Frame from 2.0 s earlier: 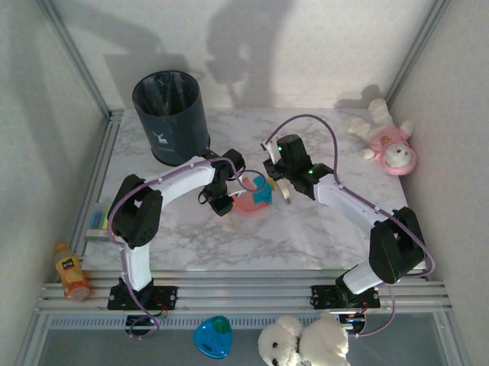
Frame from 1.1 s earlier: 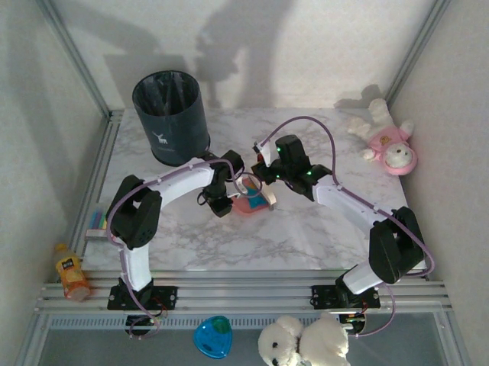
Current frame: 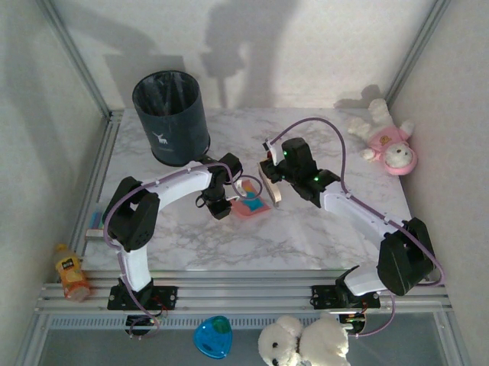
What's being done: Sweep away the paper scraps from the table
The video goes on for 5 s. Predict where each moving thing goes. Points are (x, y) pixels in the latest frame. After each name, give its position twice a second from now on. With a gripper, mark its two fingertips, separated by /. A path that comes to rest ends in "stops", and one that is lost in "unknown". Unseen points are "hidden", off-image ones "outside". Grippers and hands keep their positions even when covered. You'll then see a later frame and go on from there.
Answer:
pink dustpan: (248, 199) (248, 199) (248, 199) (248, 199) (246, 192) (244, 180) (242, 151) (241, 123) (231, 100) (215, 81) (204, 70)
cream hand brush: (270, 181) (266, 184) (266, 183) (265, 183) (280, 179) (294, 176) stops
blue paper scrap: (251, 201) (251, 201) (251, 201) (251, 201) (251, 194) (251, 182) (247, 153) (243, 124) (232, 102) (216, 85) (203, 76)
orange paper scrap: (248, 188) (248, 188) (248, 188) (248, 188) (247, 181) (245, 169) (239, 143) (234, 116) hidden hidden hidden
robot's left gripper: (218, 210)/(221, 215) (218, 210)/(221, 215) (218, 210)/(221, 215) (218, 210)/(221, 215) (219, 209)/(222, 214) (222, 195)/(226, 199) (230, 171)/(235, 175) (227, 152)/(233, 154) (217, 124)/(223, 125) (211, 108)/(215, 108) (208, 104)/(212, 101)
robot's right gripper: (264, 162)/(269, 159) (259, 166)/(264, 163) (254, 168)/(259, 165) (259, 166)/(264, 163) (273, 161)/(279, 159) (295, 156)/(301, 155) stops

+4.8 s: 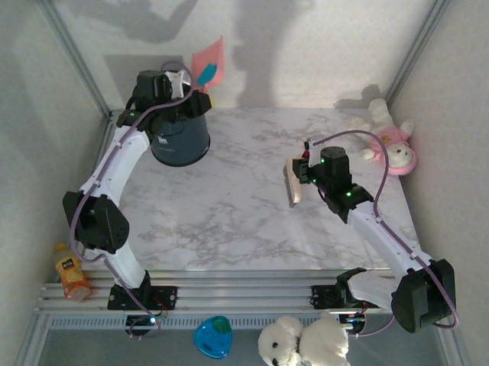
pink dustpan: (206, 70) (200, 69) (193, 68) (186, 67) (181, 68) (175, 70) (171, 68) (172, 68) (181, 67) (199, 70) (234, 95)
blue paper scrap: (206, 75) (197, 77) (189, 80) hidden hidden hidden hidden hidden hidden hidden hidden
robot's left gripper: (209, 104)/(213, 102) (204, 103)/(207, 100) (202, 100)/(204, 96) (201, 97)/(201, 93) (198, 96)/(197, 91) (195, 95)/(192, 90) (191, 89)/(187, 84) (195, 91)/(191, 86) (199, 97)/(199, 92) (207, 101)/(211, 98) (224, 125)/(230, 126)

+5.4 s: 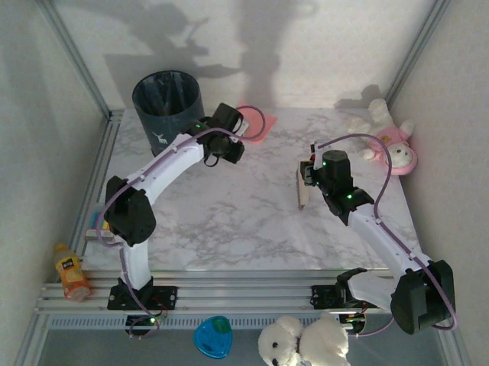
pink dustpan: (254, 125) (258, 146) (261, 163) (260, 172) stops
cream hand brush: (304, 181) (306, 181) (307, 181) (308, 181) (308, 181) (309, 181) (306, 175) (296, 162) (281, 158) (274, 165) (272, 168)
robot's left gripper: (232, 150)/(238, 153) (238, 170)/(243, 174) (241, 177)/(245, 180) (239, 188)/(244, 192) (237, 187)/(246, 195) (236, 187)/(246, 195) (230, 171)/(241, 179) (203, 162)/(216, 167) (192, 163)/(205, 168) stops
robot's right gripper: (305, 162)/(311, 162) (307, 162)/(313, 161) (308, 163)/(315, 162) (308, 163)/(315, 162) (308, 163)/(315, 163) (308, 163)/(315, 163) (300, 158)/(306, 156) (286, 149)/(291, 146) (268, 155)/(272, 150) (257, 168)/(260, 163) (253, 175)/(255, 169)

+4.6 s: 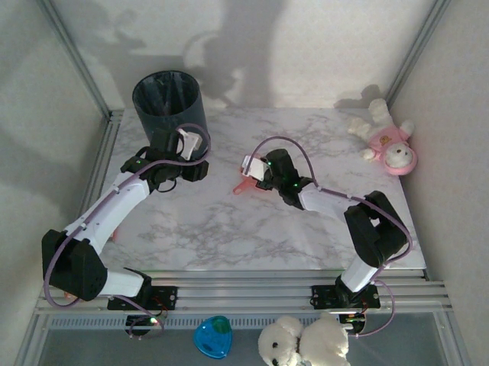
robot's left gripper: (191, 162)/(205, 166) (189, 162)/(203, 166) (187, 161)/(201, 165) (186, 161)/(200, 165) (182, 157)/(196, 158) (162, 156)/(179, 155) (135, 168)/(154, 164) (115, 180)/(133, 172) (120, 180)/(139, 173) (128, 177)/(149, 172) (136, 176)/(162, 173)
robot's right gripper: (255, 170)/(258, 164) (253, 176)/(255, 169) (254, 187)/(258, 175) (256, 195)/(260, 181) (259, 190)/(266, 177) (271, 180)/(282, 169) (297, 170)/(311, 163) (328, 168)/(346, 167) (336, 167)/(355, 169) (336, 167)/(354, 170) (326, 179)/(344, 181)

